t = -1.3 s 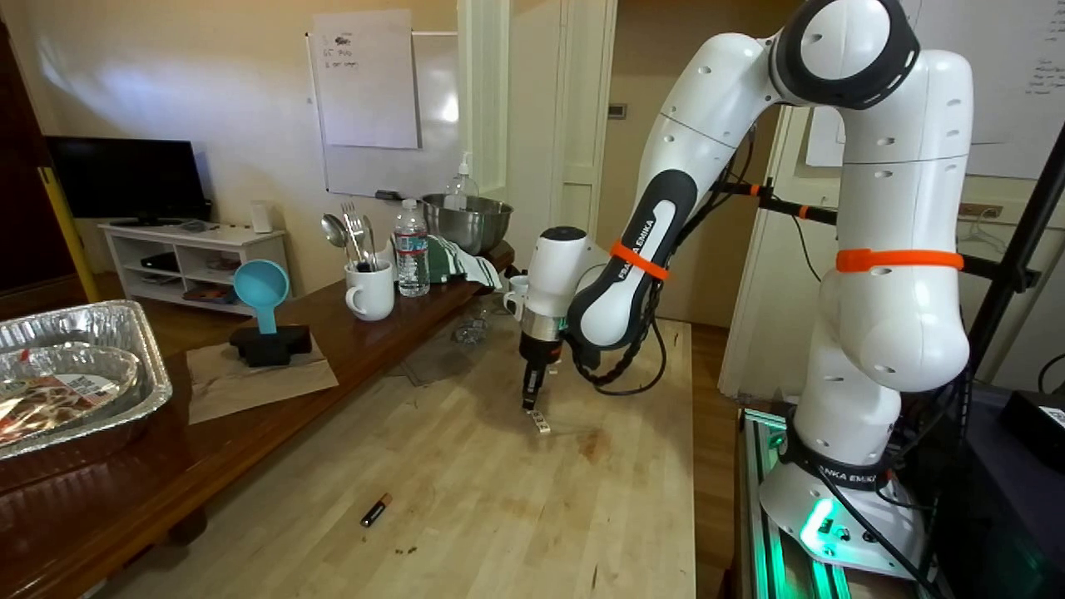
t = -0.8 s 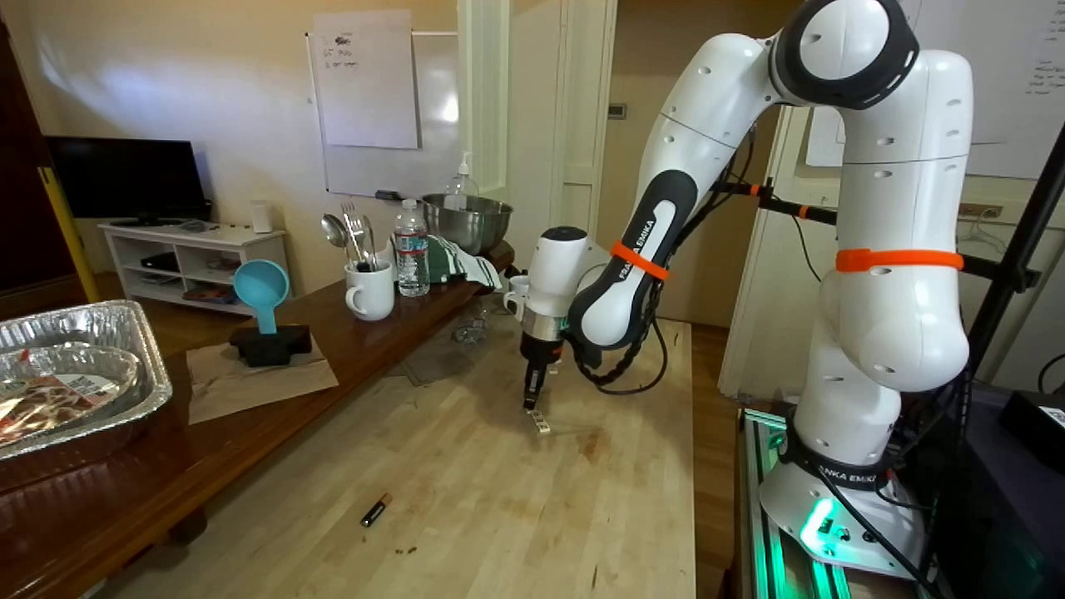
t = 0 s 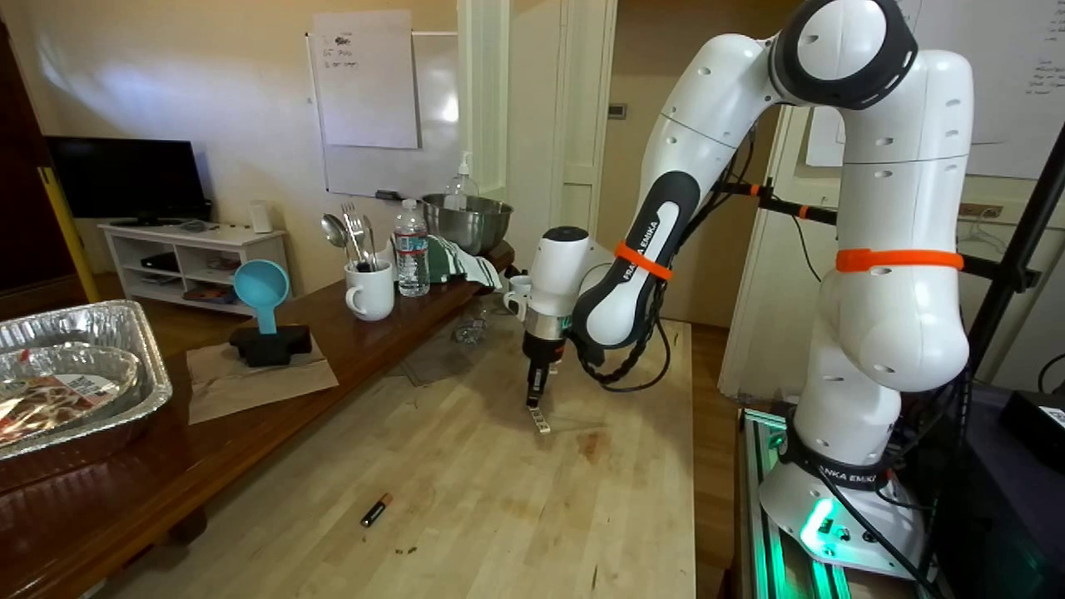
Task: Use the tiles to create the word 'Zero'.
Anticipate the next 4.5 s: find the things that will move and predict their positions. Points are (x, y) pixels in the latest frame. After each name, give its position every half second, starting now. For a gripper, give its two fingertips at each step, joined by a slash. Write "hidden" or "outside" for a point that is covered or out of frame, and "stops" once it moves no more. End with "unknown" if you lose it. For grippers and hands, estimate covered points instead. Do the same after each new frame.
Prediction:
gripper: (532, 403)/(532, 404) (534, 405)/(534, 405) (533, 406)/(532, 406) (530, 407)/(530, 408) (530, 407)/(530, 408) (527, 408)/(527, 408) (521, 405)/(521, 405) (517, 388)/(517, 405) (532, 368)/(541, 394) (543, 365)/(558, 389)

